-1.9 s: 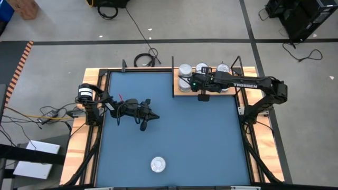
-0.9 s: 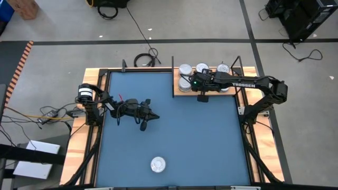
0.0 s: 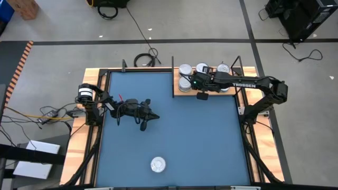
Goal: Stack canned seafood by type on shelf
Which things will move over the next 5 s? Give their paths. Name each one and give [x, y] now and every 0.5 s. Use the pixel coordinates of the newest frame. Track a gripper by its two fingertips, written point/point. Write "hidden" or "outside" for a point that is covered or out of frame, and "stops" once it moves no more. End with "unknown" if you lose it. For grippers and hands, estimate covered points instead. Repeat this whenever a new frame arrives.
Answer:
robot's left gripper: [160, 118]/[160, 118] [160, 118]/[160, 118] [160, 118]/[160, 118] [160, 118]/[160, 118] [160, 118]/[160, 118] [160, 118]/[160, 118] [160, 118]/[160, 118] [160, 118]/[160, 118] [159, 125]/[159, 125] stops
robot's right gripper: [200, 84]/[201, 80] [202, 88]/[202, 88] [202, 89]/[202, 89] [201, 90]/[201, 90] [199, 102]/[199, 102] [187, 127]/[187, 127] [174, 143]/[174, 141] [169, 149]/[169, 145] [164, 153]/[164, 149] [164, 157]/[164, 153] [162, 158]/[162, 155]

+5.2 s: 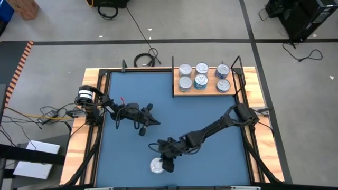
silver-topped seafood can: [157, 165] [157, 166] [157, 166] [157, 166] [157, 166] [159, 162] [163, 154] hidden hidden hidden hidden
robot's right gripper: [160, 161]/[161, 157] [161, 159]/[161, 155] [161, 160]/[162, 156] [161, 160]/[161, 156] [161, 160]/[162, 156] [161, 160]/[162, 157] [164, 151]/[166, 147] [179, 132]/[181, 128] [190, 123]/[191, 119] [183, 125]/[184, 121] [180, 129]/[181, 125]

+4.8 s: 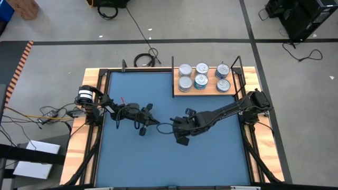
robot's right gripper: [180, 128]/[181, 125] [180, 129]/[181, 125] [180, 129]/[181, 125] [179, 127]/[180, 123] [178, 126]/[179, 122] [176, 126]/[177, 122] [183, 134]/[183, 132] [197, 125]/[197, 125] [186, 134]/[186, 133] [182, 140]/[181, 135] [183, 136]/[182, 132]

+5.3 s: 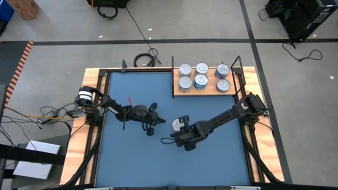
silver-topped seafood can: [179, 126] [180, 125] [181, 121] [197, 102] [208, 91] hidden hidden [208, 108] hidden [208, 108] [205, 110]
robot's right gripper: [182, 132]/[181, 132] [184, 130]/[183, 129] [182, 126]/[182, 126] [197, 107]/[197, 107] [213, 94]/[213, 94] [222, 87]/[222, 87] [224, 84]/[224, 84] [210, 105]/[211, 103] [207, 114]/[208, 111] [207, 116]/[208, 112] [208, 114]/[208, 114]

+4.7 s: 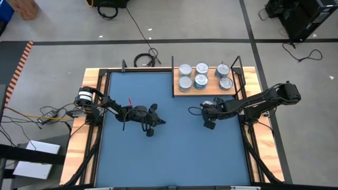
silver-topped seafood can: [208, 108] [203, 112] [198, 117] [193, 121] [206, 120] [206, 120] [207, 118] [207, 114] [210, 109] [217, 103] hidden
robot's right gripper: [208, 114]/[208, 112] [208, 115]/[208, 115] [204, 112]/[204, 112] [193, 122]/[193, 122] [195, 123]/[195, 123] [211, 116]/[212, 114] [211, 113]/[212, 112] [210, 112]/[210, 112] [213, 102]/[213, 102] [215, 100]/[216, 99] [214, 109]/[216, 106]

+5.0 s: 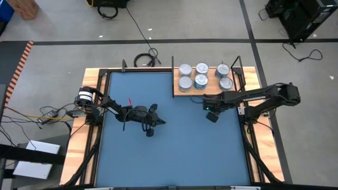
silver-topped seafood can: hidden hidden [212, 100] [216, 94] hidden hidden hidden hidden hidden [226, 82] [226, 82]
robot's left gripper: [166, 123]/[166, 123] [166, 123]/[166, 123] [166, 123]/[166, 123] [166, 123]/[166, 123] [166, 123]/[166, 123] [166, 123]/[166, 123] [166, 123]/[166, 123] [166, 123]/[166, 123] [166, 124]/[166, 124] [166, 117]/[166, 118] [162, 114]/[162, 114]
robot's right gripper: [214, 109]/[216, 106] [215, 109]/[216, 107] [212, 108]/[212, 108] [213, 98]/[213, 98] [221, 88]/[221, 88] [224, 84]/[224, 84] [223, 85]/[223, 84] [221, 85]/[223, 82] [203, 83]/[203, 82] [189, 95]/[189, 94] [189, 102]/[189, 102]

